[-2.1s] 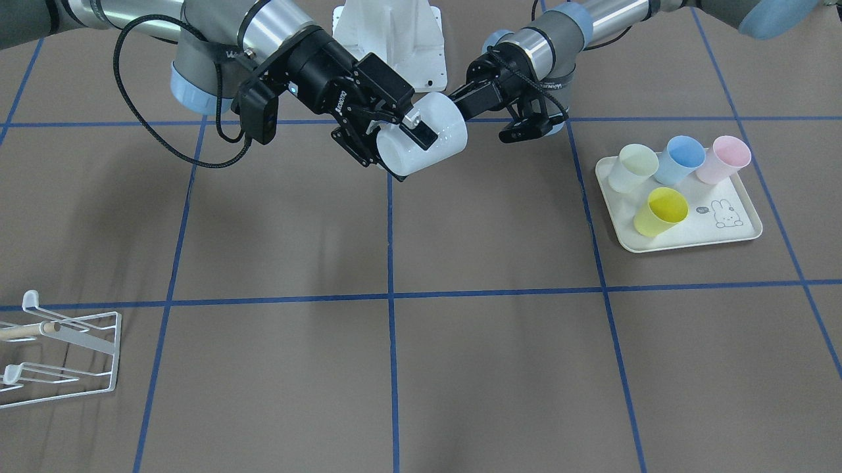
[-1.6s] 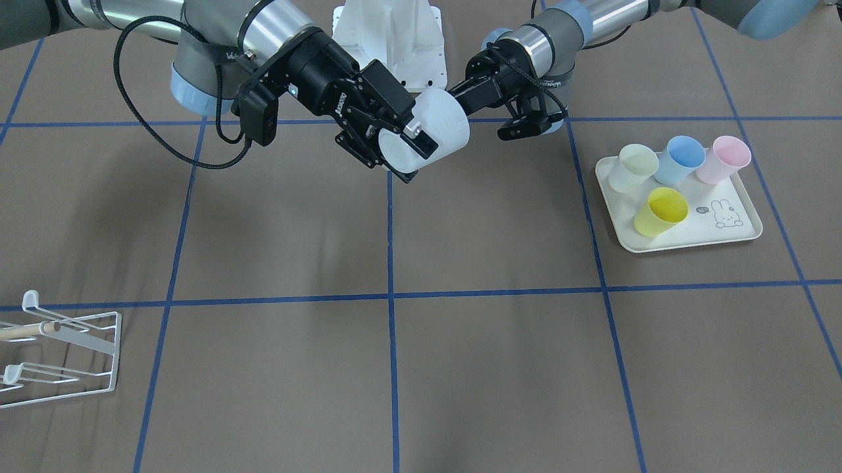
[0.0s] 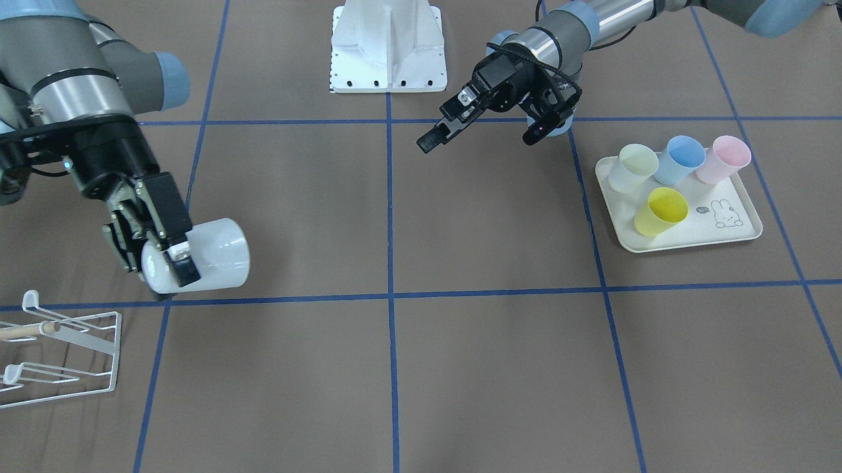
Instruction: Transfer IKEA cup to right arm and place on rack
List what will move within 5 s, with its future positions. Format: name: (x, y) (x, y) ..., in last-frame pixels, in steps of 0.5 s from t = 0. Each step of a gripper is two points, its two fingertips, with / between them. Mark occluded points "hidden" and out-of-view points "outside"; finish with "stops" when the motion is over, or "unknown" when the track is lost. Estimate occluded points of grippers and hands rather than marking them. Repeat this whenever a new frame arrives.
white cup: (196, 258) (61, 281) hidden hidden hidden hidden hidden (0, 304) stops
robot's left gripper: (421, 146)/(443, 115) (429, 169)/(434, 133) (436, 179)/(431, 143) (444, 185)/(436, 150) (461, 194)/(447, 161) (463, 197)/(448, 165) stops
robot's right gripper: (199, 282)/(178, 296) (60, 308)/(19, 312) outside outside outside outside outside outside outside outside outside

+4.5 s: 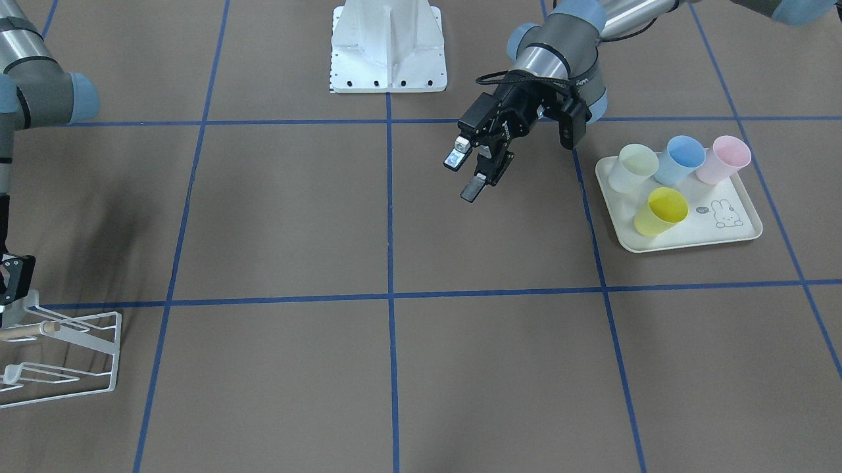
robot's left gripper: (465, 199)/(449, 169) (465, 199)/(450, 169) (464, 199)/(449, 169) (464, 199)/(449, 169) (464, 199)/(449, 169) (464, 193)/(447, 161) (513, 175)/(482, 143) (636, 160)/(591, 136) (712, 163)/(660, 146) (723, 190)/(671, 176) (722, 212)/(674, 200)
robot's right gripper: outside outside outside outside outside outside outside (20, 238)/outside (80, 215)/(33, 234) (147, 203)/(104, 224) (165, 202)/(124, 223)

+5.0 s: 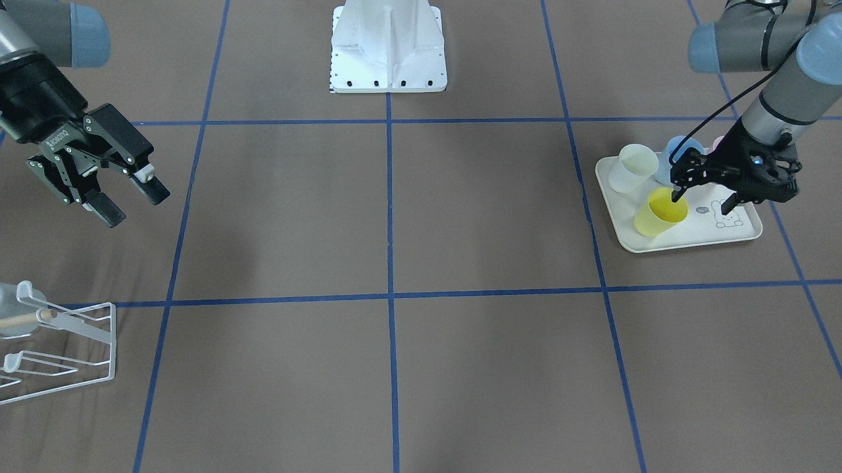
yellow cup: (660, 212) (660, 212) (660, 212) (662, 212) (673, 215) (684, 217) (665, 226) (629, 240) (589, 237) (545, 204) (501, 174)
robot's left gripper: (723, 210)/(674, 198) (719, 223)/(676, 211) (701, 221)/(660, 209) (695, 220)/(661, 210) (685, 218)/(670, 214) (685, 215)/(684, 215) (722, 236)/(721, 236) (671, 240)/(670, 240) (598, 241)/(597, 241) (541, 215)/(541, 215) (494, 176)/(495, 175)
robot's right gripper: (164, 202)/(123, 223) (167, 205)/(125, 225) (167, 206)/(125, 226) (166, 206)/(125, 227) (166, 208)/(124, 228) (165, 211)/(123, 230) (168, 212)/(127, 231) (213, 210)/(175, 229) (322, 180)/(293, 203) (368, 163)/(353, 190) (385, 169)/(372, 196)

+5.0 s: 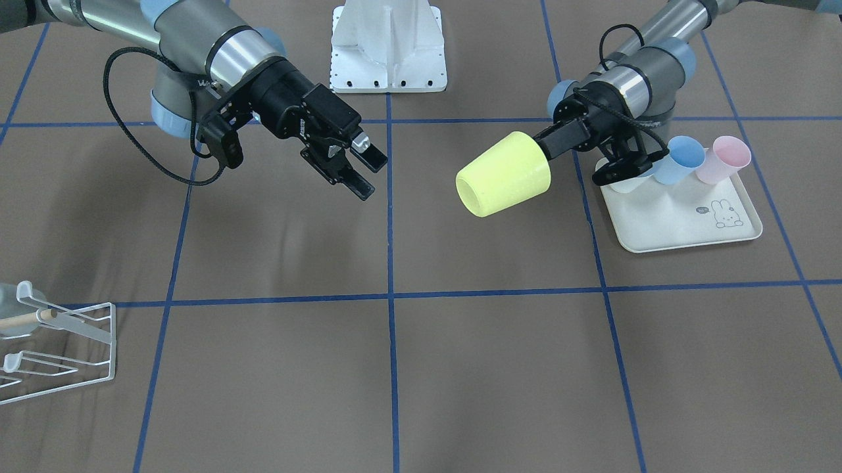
yellow cup: (504, 173) (466, 176) (435, 176) (419, 172) (406, 170) (395, 168) (392, 167) (361, 184) (299, 219) (233, 249) (152, 257)
robot's left gripper: (499, 176)/(500, 176) (447, 178)/(448, 177) (432, 176)/(433, 176) (417, 170)/(418, 170) (406, 172)/(407, 171) (395, 169)/(396, 169) (391, 167)/(392, 166) (390, 170)/(404, 161) (396, 171)/(418, 151) (404, 179)/(419, 150) (434, 196)/(436, 160)
robot's right gripper: (384, 169)/(371, 196) (391, 169)/(378, 196) (392, 170)/(379, 196) (393, 173)/(379, 198) (394, 173)/(380, 198) (394, 173)/(381, 198) (396, 175)/(383, 198) (395, 181)/(385, 199) (361, 202)/(351, 222) (234, 264)/(212, 279) (121, 276)/(79, 281)

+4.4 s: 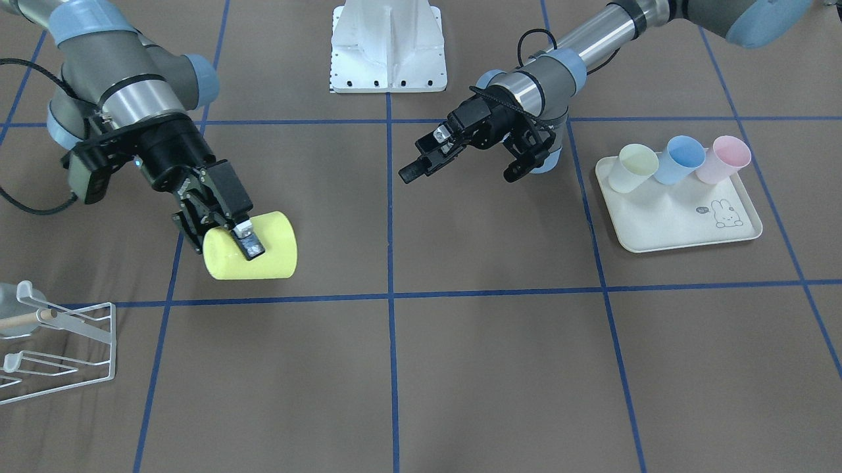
yellow cup: (251, 247) (169, 255) (88, 263) (50, 263) (28, 260) (17, 264) (19, 276) (23, 282) (28, 287) (31, 294) (27, 304)
robot's left gripper: (402, 177)/(418, 149) (427, 193)/(433, 159) (457, 184)/(442, 146) (533, 165)/(495, 133) (555, 162)/(513, 135) stops
robot's right gripper: (263, 256)/(244, 273) (139, 275)/(101, 281) (90, 278)/(42, 279) (63, 276)/(10, 276) (31, 266)/outside (26, 276)/outside (31, 288)/outside (36, 296)/outside (41, 301)/outside (49, 308)/outside (43, 318)/outside

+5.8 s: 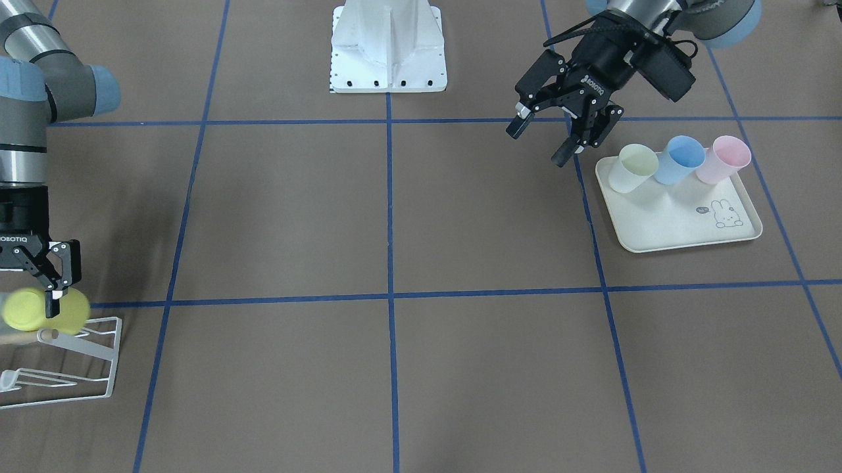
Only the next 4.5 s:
robot's left gripper: (554, 164)/(512, 138) (554, 164)/(512, 137) (577, 161)/(535, 135) (687, 159)/(639, 137) (775, 161)/(724, 141) (798, 168)/(750, 150) (800, 168)/(754, 152) (798, 167)/(752, 151) (789, 169)/(744, 151) (775, 172)/(733, 154)
robot's right gripper: (44, 320)/outside (53, 314)/outside (46, 298)/outside (54, 262)/outside (91, 228)/(25, 248) (104, 227)/(42, 247) stops

